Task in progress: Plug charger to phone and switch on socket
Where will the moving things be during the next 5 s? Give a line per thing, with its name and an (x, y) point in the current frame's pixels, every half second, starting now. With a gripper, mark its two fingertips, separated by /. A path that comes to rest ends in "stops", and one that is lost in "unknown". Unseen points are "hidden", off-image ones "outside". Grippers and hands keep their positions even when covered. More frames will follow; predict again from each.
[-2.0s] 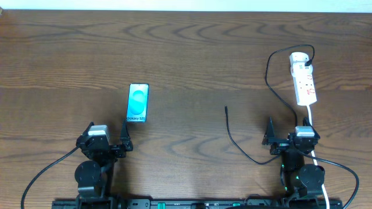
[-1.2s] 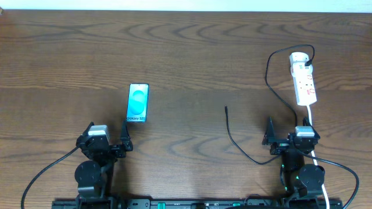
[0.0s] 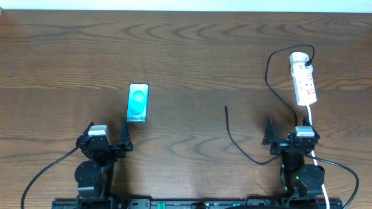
robot's left gripper: (95, 123)/(125, 122) (95, 123)/(125, 122) (97, 123)/(127, 122) (99, 117)/(128, 115) (104, 96)/(132, 93) (101, 92)/(130, 89) (101, 93)/(131, 91) (101, 87)/(131, 81) (116, 92)/(143, 89) (120, 95)/(146, 93) (121, 97)/(147, 95)

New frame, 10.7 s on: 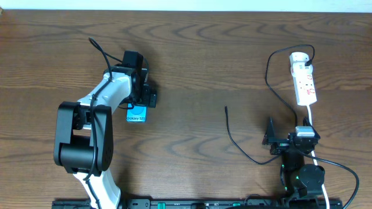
blue-screen smartphone: (138, 103) (138, 103) (138, 103) (139, 103) (139, 103) (139, 103) (139, 103) (139, 103) (139, 103) (139, 102) (145, 100)
robot's left gripper: (128, 100)/(152, 103) (127, 100)/(152, 103) (129, 100)/(150, 103) (130, 100)/(149, 103) (130, 101)/(149, 102) (131, 101)/(148, 102) (131, 101)/(148, 102) (131, 101)/(148, 102) (131, 100)/(148, 102) (131, 100)/(148, 101) (136, 100)/(153, 101)

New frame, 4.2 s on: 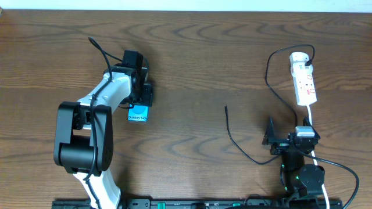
blue-screen smartphone: (139, 102) (139, 102) (148, 98) (158, 94) (168, 90) (169, 89) (164, 89) (159, 89) (152, 96) (145, 104) (144, 106)
robot's left gripper: (131, 100)/(148, 101) (131, 100)/(148, 101) (139, 98)/(156, 97) (151, 94)/(165, 84) (172, 99)/(179, 81) (175, 96)/(177, 74) (176, 95)/(177, 73) (163, 96)/(167, 77) (146, 106)/(151, 88) (139, 115)/(146, 97) (139, 114)/(146, 97)
robot's right gripper: (270, 118)/(303, 118) (270, 118)/(303, 118) (270, 118)/(303, 118) (270, 118)/(303, 118) (270, 118)/(303, 118) (270, 118)/(303, 118) (270, 118)/(303, 118) (270, 118)/(303, 118) (270, 118)/(303, 118) (270, 118)/(303, 118) (265, 115)/(297, 112)

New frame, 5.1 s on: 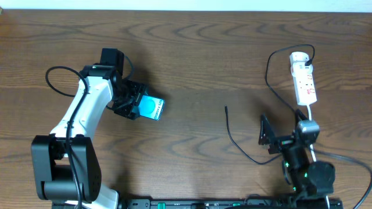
blue-screen smartphone: (144, 106) (143, 106) (143, 106) (146, 107) (155, 102) (163, 98) (167, 96) (168, 96) (170, 96) (173, 98) (173, 98)
robot's left gripper: (139, 114)/(146, 97) (139, 114)/(146, 97) (139, 114)/(146, 96) (139, 115)/(147, 98) (149, 111)/(156, 94) (160, 106)/(165, 88) (165, 106)/(169, 87) (168, 106)/(171, 87) (171, 106)/(174, 87) (174, 107)/(177, 88) (174, 107)/(177, 88)
robot's right gripper: (263, 115)/(294, 110) (231, 82)/(250, 76) (205, 82)/(216, 86) (187, 88)/(203, 92) (188, 87)/(204, 92) (181, 85)/(196, 89) (180, 85)/(195, 90) (177, 88)/(193, 93) (176, 88)/(193, 93) (177, 86)/(195, 91) (176, 89)/(193, 94)

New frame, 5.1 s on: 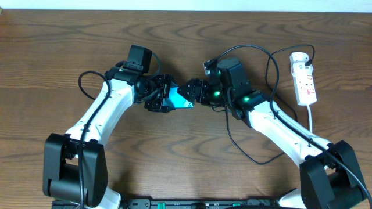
robot's left gripper: (174, 107)/(177, 88) (173, 109)/(176, 90) (171, 110)/(175, 91) (170, 110)/(174, 91) (170, 110)/(174, 91) (170, 110)/(175, 91) (171, 110)/(175, 92) (172, 111)/(176, 92) (172, 111)/(176, 92) (173, 110)/(177, 92) (175, 103)/(176, 100)
robot's right gripper: (178, 90)/(192, 95) (177, 94)/(188, 97) (177, 95)/(187, 97) (178, 97)/(188, 100) (179, 98)/(187, 100) (179, 100)/(185, 101) (180, 99)/(184, 100) (181, 99)/(184, 100) (182, 100)/(182, 100) stops

